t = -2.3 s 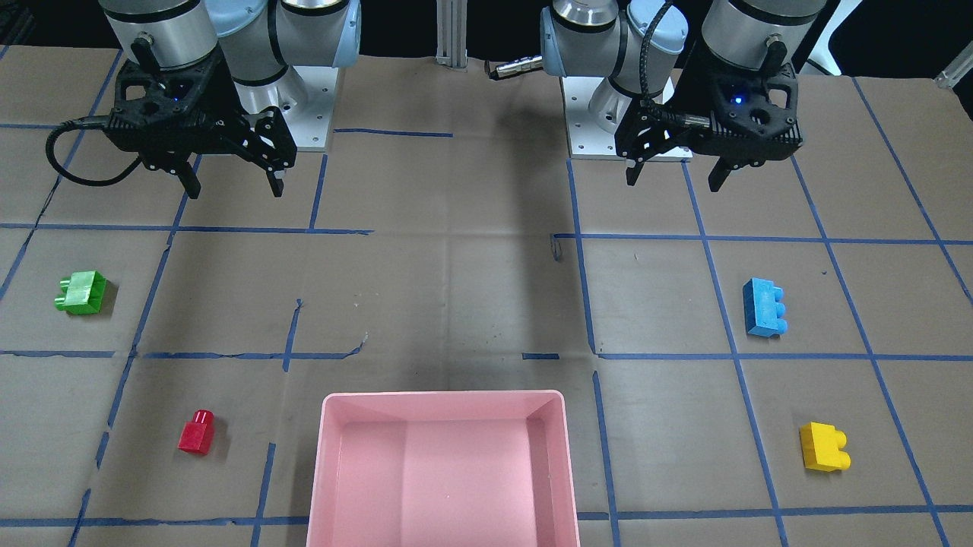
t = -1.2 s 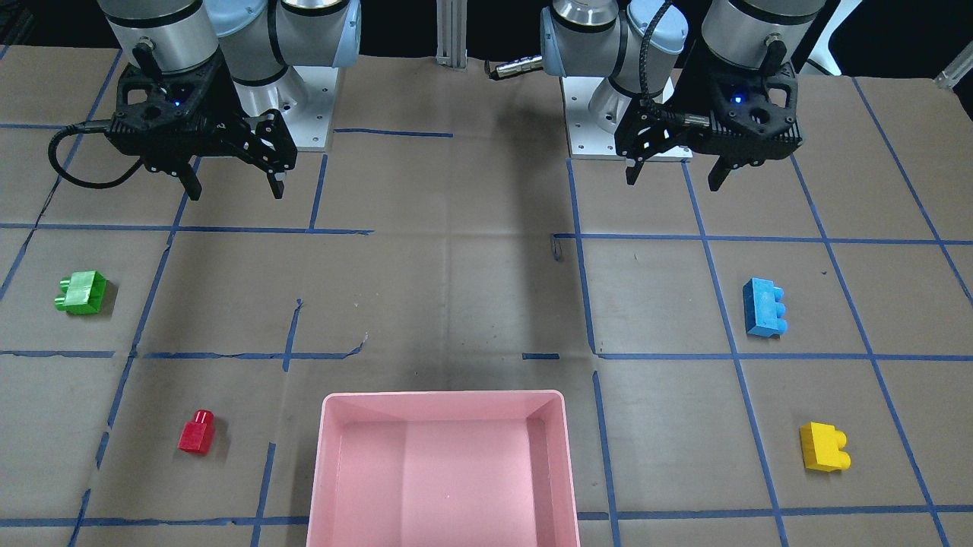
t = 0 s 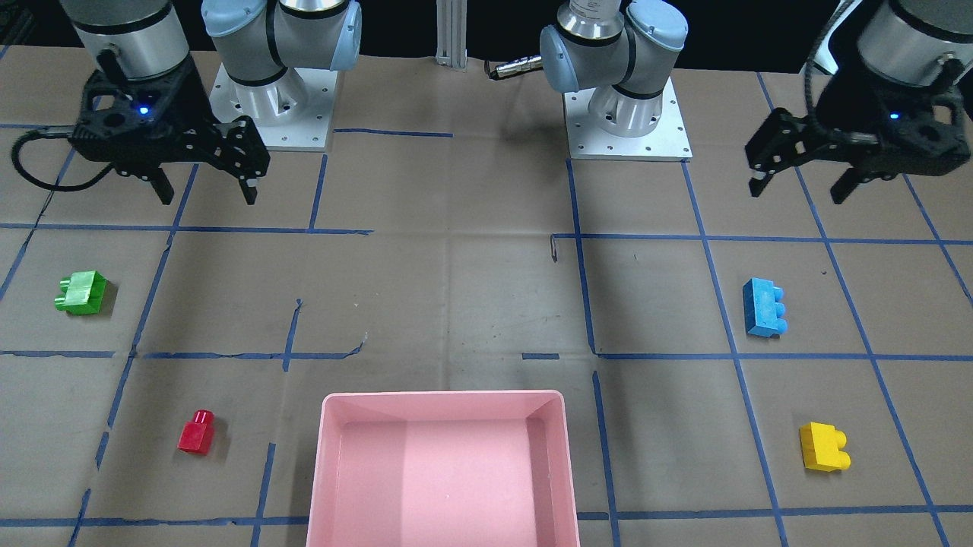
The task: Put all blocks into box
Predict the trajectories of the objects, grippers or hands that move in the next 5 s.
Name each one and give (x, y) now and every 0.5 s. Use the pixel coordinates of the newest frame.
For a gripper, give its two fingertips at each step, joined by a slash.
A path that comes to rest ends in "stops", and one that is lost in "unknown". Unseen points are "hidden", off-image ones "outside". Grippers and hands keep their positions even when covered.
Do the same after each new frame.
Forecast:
blue block: (765, 307) (765, 307) (765, 307) (765, 307) (765, 307) (765, 307) (765, 307) (765, 308) (766, 308) (772, 335) (774, 374)
robot's left gripper: (827, 201)/(753, 194) (920, 201)/(852, 188) (893, 240)/(834, 225) (863, 286)/(808, 270) (819, 308)/(768, 295) (791, 313)/(743, 300) (782, 318)/(735, 304) (778, 318)/(738, 306) (782, 317)/(750, 308) (832, 321)/(796, 312) (904, 328)/(859, 316)
robot's right gripper: (250, 202)/(174, 201) (142, 208)/(62, 206) (109, 215)/(30, 213) (59, 250)/outside (40, 305)/outside (68, 308)/(5, 306) (86, 299)/(27, 297) (103, 296)/(46, 296) (105, 295)/(49, 295) (106, 286)/(57, 286) (80, 272)/(43, 272)

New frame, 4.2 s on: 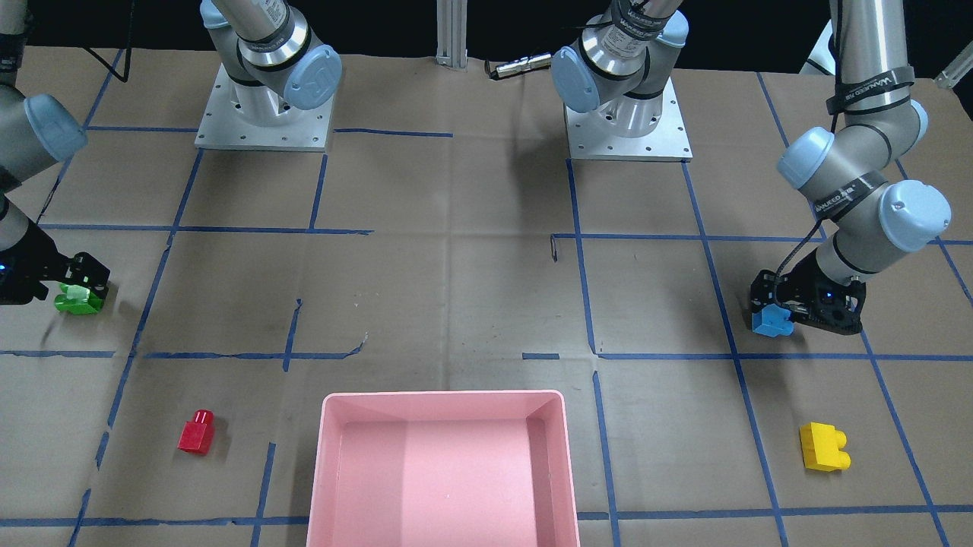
green block: (79, 295) hidden hidden hidden hidden hidden (278, 401) (355, 438) (397, 481) (438, 524) (455, 541)
blue block: (771, 310) (773, 349) (775, 388) (777, 418) hidden hidden hidden (513, 513) stops
robot's left gripper: (790, 319)/(758, 310) (865, 321)/(826, 310) (893, 349)/(845, 338) (756, 448)/(705, 444) (577, 486)/(528, 488) (526, 503)/(480, 507) (560, 489)/(488, 494) (710, 426)/(631, 428) (823, 386)/(748, 378) (918, 395)/(850, 381) (929, 434)/(867, 421)
robot's right gripper: (103, 294)/(48, 294) (105, 281)/(70, 281) (52, 269)/(12, 270) outside (115, 355)/(58, 373) (229, 367)/(181, 390) (297, 368)/(251, 390) (420, 439)/(372, 462) (481, 457)/(414, 491) (371, 417)/(296, 446) (180, 385)/(97, 395)

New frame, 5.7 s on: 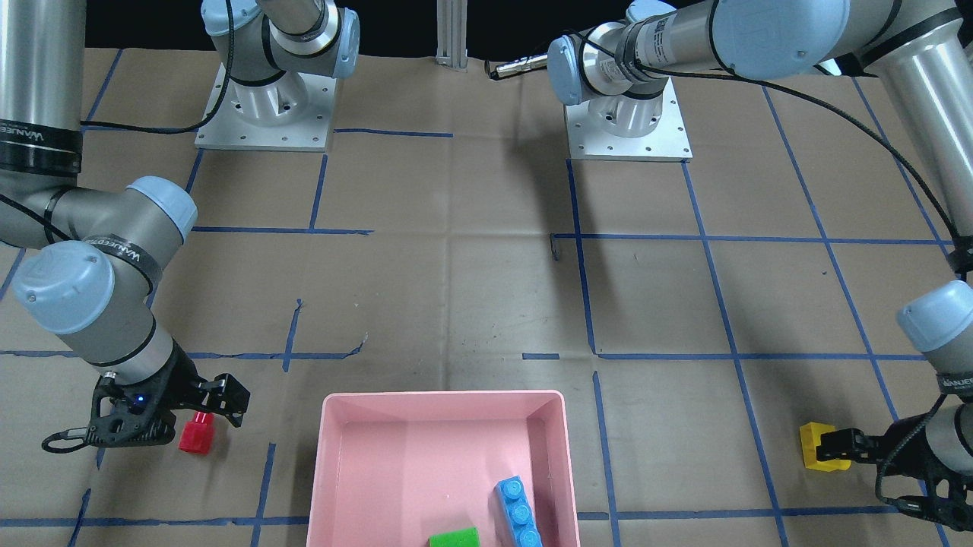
red block: (196, 433) (196, 433) (195, 434) (184, 420) (166, 395) (226, 413) (302, 441) (378, 469) (401, 462) (419, 457) (430, 459)
yellow block: (824, 447) (824, 447) (823, 447) (847, 445) (890, 441) (797, 456) (676, 474) (555, 493) (498, 507) (488, 512) (488, 512)
robot's left gripper: (876, 468)/(820, 454) (850, 459)/(796, 444) (840, 453)/(794, 440) (842, 454)/(807, 444) (903, 453)/(859, 440) (873, 457)/(822, 445) (674, 467)/(626, 468) (552, 492)/(509, 501) (553, 484)/(492, 500) (643, 451)/(574, 464) (741, 352)/(668, 355)
robot's right gripper: (235, 420)/(172, 423) (232, 429)/(172, 430) (230, 444)/(174, 445) (219, 425)/(198, 426) (192, 405)/(168, 406) (159, 366)/(132, 366) (263, 460)/(234, 468) (399, 487)/(373, 496) (419, 449)/(365, 467) (387, 434)/(327, 452) (279, 404)/(206, 423)

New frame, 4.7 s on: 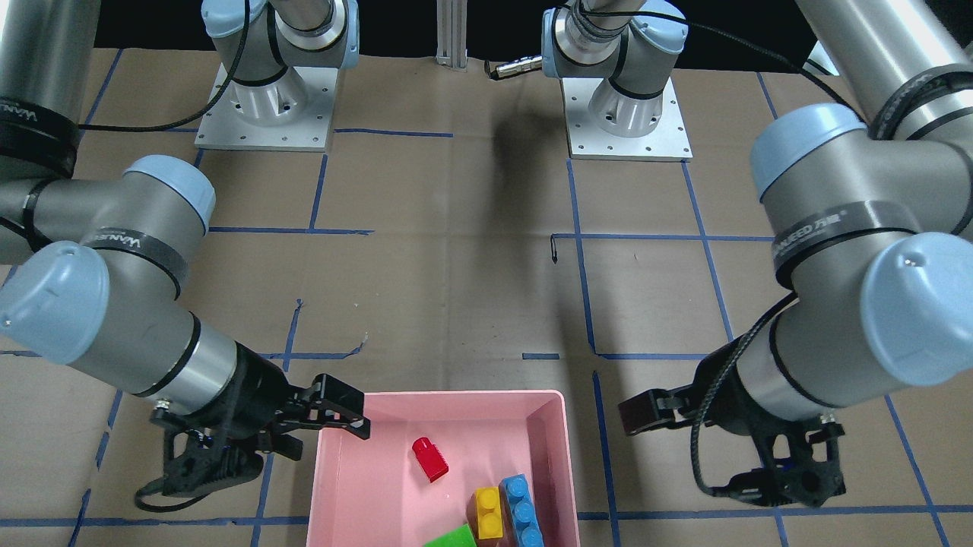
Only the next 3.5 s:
robot's left gripper: (694, 418)/(624, 427) (743, 308)/(670, 309) (740, 233)/(664, 233) (718, 222)/(642, 219) (705, 222)/(632, 219) (718, 222)/(643, 221) stops
robot's right gripper: (365, 431)/(304, 450) (215, 357)/(133, 372) (216, 227)/(129, 230) (293, 189)/(217, 190) (297, 190)/(223, 191) (309, 190)/(236, 194) stops

